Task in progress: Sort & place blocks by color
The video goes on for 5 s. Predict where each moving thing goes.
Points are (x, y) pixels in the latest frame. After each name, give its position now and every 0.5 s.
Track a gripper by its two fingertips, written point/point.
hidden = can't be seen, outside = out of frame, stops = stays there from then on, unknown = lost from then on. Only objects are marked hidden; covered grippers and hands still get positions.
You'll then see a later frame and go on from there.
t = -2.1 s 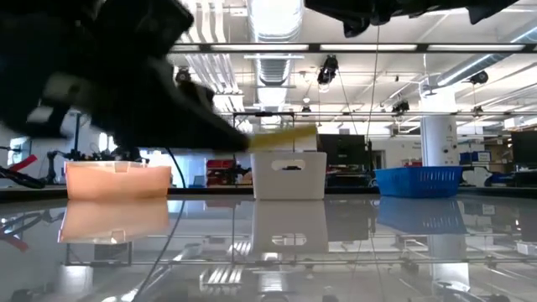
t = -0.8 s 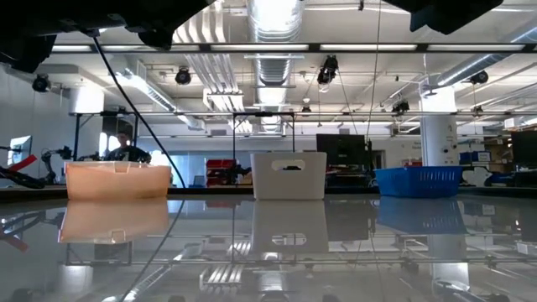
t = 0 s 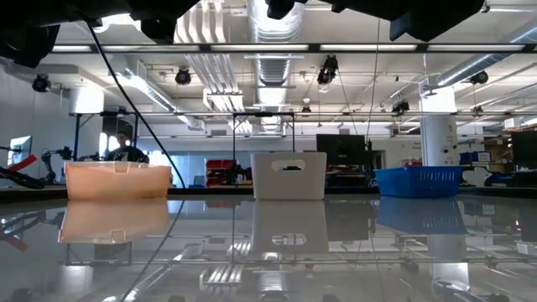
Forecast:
yellow block: hidden hidden (227, 9) (266, 65) (285, 115) (296, 147) (298, 168) hidden hidden hidden hidden
robot's left gripper: outside outside (222, 15)/outside (201, 67)/(203, 47) (201, 69)/(202, 48) (201, 69)/(203, 49) (201, 70)/(203, 51) (201, 69)/(203, 53) (136, 35)/(129, 30) (138, 40)/(138, 40) (123, 60)/(123, 60)
robot's right gripper: outside outside outside (247, 58)/(250, 58) (265, 109)/(269, 109) (287, 149)/(292, 149) (285, 147)/(293, 148) (278, 129)/(284, 130) (304, 87)/(305, 89) (369, 71)/(369, 71) (406, 77)/(406, 77)

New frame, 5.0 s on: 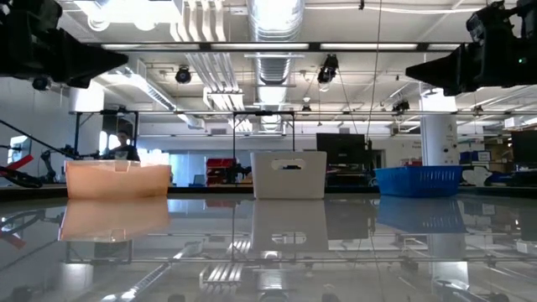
robot's left gripper: (123, 60)/(123, 60) (124, 73)/(124, 73) (124, 77)/(124, 77) stops
robot's right gripper: (406, 77)/(406, 77) (414, 84)/(414, 84) stops

